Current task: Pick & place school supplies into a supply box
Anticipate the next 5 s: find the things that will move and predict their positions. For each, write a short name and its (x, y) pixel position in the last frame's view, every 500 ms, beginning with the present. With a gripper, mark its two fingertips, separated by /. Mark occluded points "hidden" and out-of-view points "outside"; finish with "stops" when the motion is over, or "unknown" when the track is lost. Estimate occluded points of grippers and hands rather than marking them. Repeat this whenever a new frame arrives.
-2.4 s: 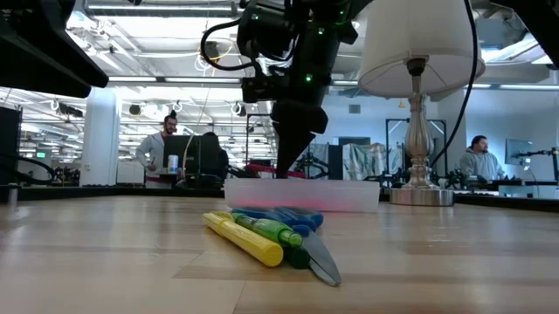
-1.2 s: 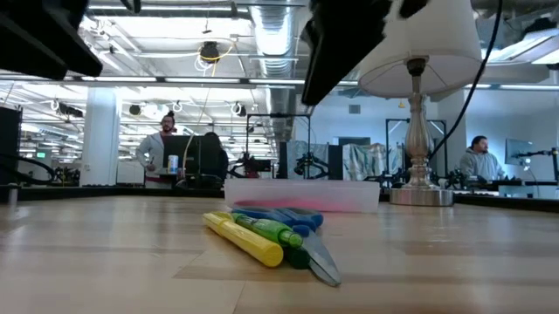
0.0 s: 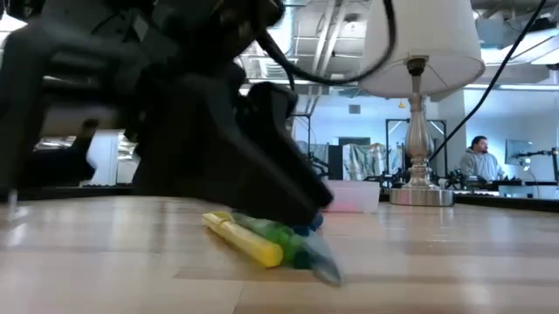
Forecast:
yellow highlighter: (242, 238) (162, 235) (98, 233) (98, 233) (98, 233) (99, 234) (99, 226) (101, 223) (98, 223) stops
light green pen: (266, 230) (243, 237) (224, 242) stops
dark green crayon: (280, 244) (259, 241) (242, 239) (242, 239) (242, 239) (242, 239) (249, 238) (253, 238) stops
robot's left gripper: (329, 197)/(312, 212) (315, 214)/(296, 236) (168, 119)/(135, 123) (144, 174)/(126, 178) (142, 200)/(119, 208) (122, 248)/(96, 262) (117, 252)/(110, 257) (93, 260)/(80, 267) (88, 255)/(77, 259) (96, 253)/(84, 257) (106, 242)/(95, 245)

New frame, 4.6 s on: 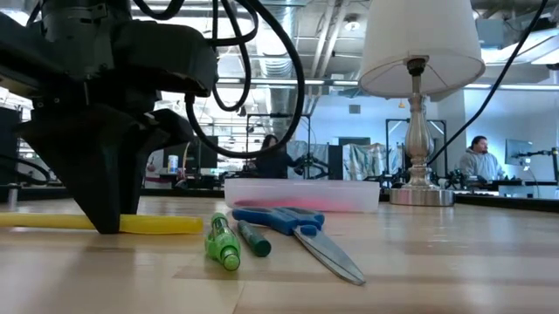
yellow highlighter: (93, 222) (93, 222) (93, 222) (93, 222) (126, 188) (215, 143) (275, 140) hidden hidden hidden hidden
robot's left gripper: (99, 252)/(87, 255) (106, 242)/(95, 245) (105, 242)/(94, 245) (106, 241)/(95, 245) (128, 198)/(119, 201) (233, 130)/(230, 135) (298, 137)/(298, 140) (308, 149)/(309, 151) (302, 155)/(303, 158) (284, 151)/(283, 156) (240, 88)/(232, 89)
robot's right gripper: outside outside outside outside outside outside outside outside outside outside (413, 96)/(406, 93)

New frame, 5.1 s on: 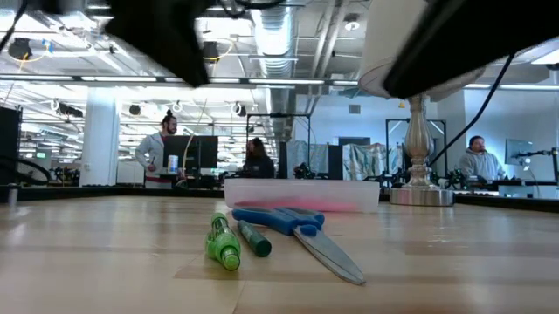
light green pen: (223, 242) (223, 242) (223, 242) (223, 242) (223, 242) (201, 239) (173, 235) (150, 233) (146, 237) (154, 242) (169, 242)
robot's left gripper: (211, 84)/(200, 87) (85, 45)/(73, 53) (37, 20)/(16, 23) (50, 23)/(33, 27) (51, 21)/(34, 25) (52, 19)/(36, 22) (52, 20)/(35, 23) (53, 20)/(37, 24) (66, 35)/(52, 40) (68, 40)/(54, 45) (68, 39)/(55, 44)
robot's right gripper: (390, 95)/(383, 93) (238, 75)/(241, 84) (223, 97)/(230, 105) (217, 127)/(226, 132) (217, 182)/(226, 185) (202, 225)/(212, 225) (192, 219)/(203, 220) (191, 222)/(202, 223) (178, 215)/(186, 213) (147, 173)/(157, 174) (127, 215)/(138, 214)

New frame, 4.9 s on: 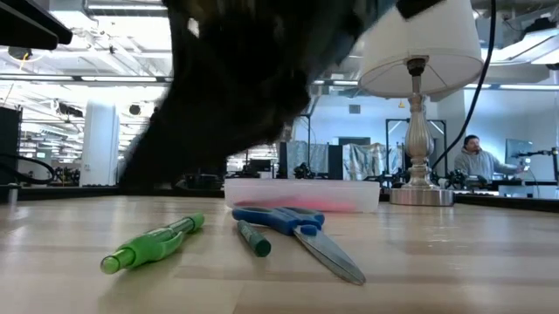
light green pen: (155, 242) (223, 240) (224, 238) (240, 234) (257, 229) (256, 228) (254, 228) (254, 229) (255, 231) (262, 233) (270, 235)
dark green crayon: (254, 238) (254, 238) (285, 237) (295, 235) (306, 232) (311, 230) stops
blue-handled scissors: (299, 233) (299, 233) (299, 233) (313, 232) (327, 230) (329, 228) (326, 225) stops
robot's right gripper: (126, 188)/(138, 189) (141, 253)/(150, 249) (145, 186)/(157, 185) (195, 220)/(207, 219) (229, 242)/(236, 239) (239, 254)/(239, 248) (261, 265)/(261, 262) (264, 265)/(264, 263) (253, 247)/(252, 245) (262, 250)/(262, 249) (279, 253)/(279, 251)

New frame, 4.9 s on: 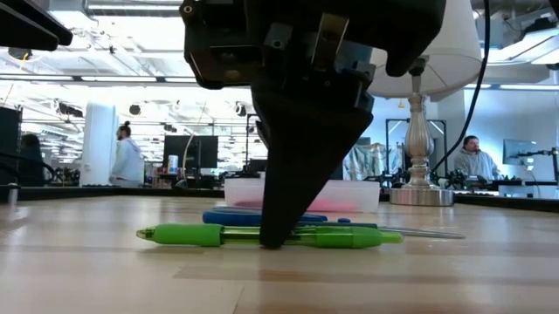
light green pen: (270, 235) (271, 235) (270, 235) (269, 236) (267, 236) (266, 237) (269, 190) (273, 130) (283, 131) (287, 151) (294, 168)
robot's left gripper: (68, 40)/(54, 45) (68, 40)/(54, 45) (68, 40)/(54, 45) (68, 40)/(54, 45) (68, 40)/(54, 45) (68, 40)/(54, 45) (68, 41)/(54, 45) (68, 41)/(54, 45) (65, 45)/(51, 50) (60, 56)/(43, 61) (56, 61)/(39, 66)
robot's right gripper: (279, 253)/(278, 252) (276, 250)/(276, 249) (276, 250)/(275, 249) (274, 251)/(274, 249) (274, 256)/(274, 255) (282, 262)/(282, 261) (266, 236)/(265, 235) (280, 139)/(279, 139) (287, 133)/(287, 132) (290, 153)/(290, 152) (289, 174)/(289, 173)

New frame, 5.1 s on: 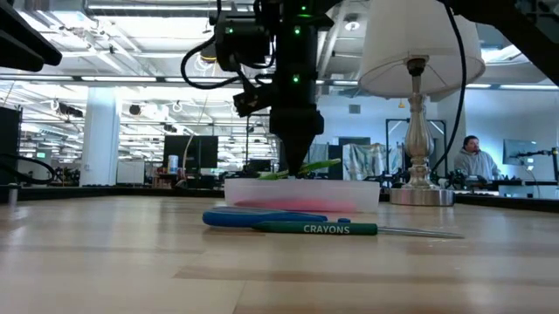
blue-handled scissors: (323, 223) (323, 223) (323, 223) (323, 223) (323, 223) (318, 223) (306, 221) (293, 219) (265, 217) (205, 216) (114, 216)
robot's left gripper: (56, 61)/(39, 66) (57, 60)/(40, 65) (59, 57)/(43, 62) (86, 63)/(75, 68) (140, 69)/(138, 73) (226, 117)/(220, 124) (259, 181)/(255, 190) (224, 220)/(221, 230) (178, 240)/(175, 249) (102, 231)/(97, 240) (26, 223)/(16, 233)
robot's right gripper: (292, 174)/(292, 174) (293, 176)/(294, 172) (302, 116)/(301, 114) (360, 26)/(349, 31) (453, 60)/(440, 52) outside outside (541, 5)/(525, 6) (543, 6)/(526, 7) (532, 20)/(518, 19) (480, 39)/(473, 36)

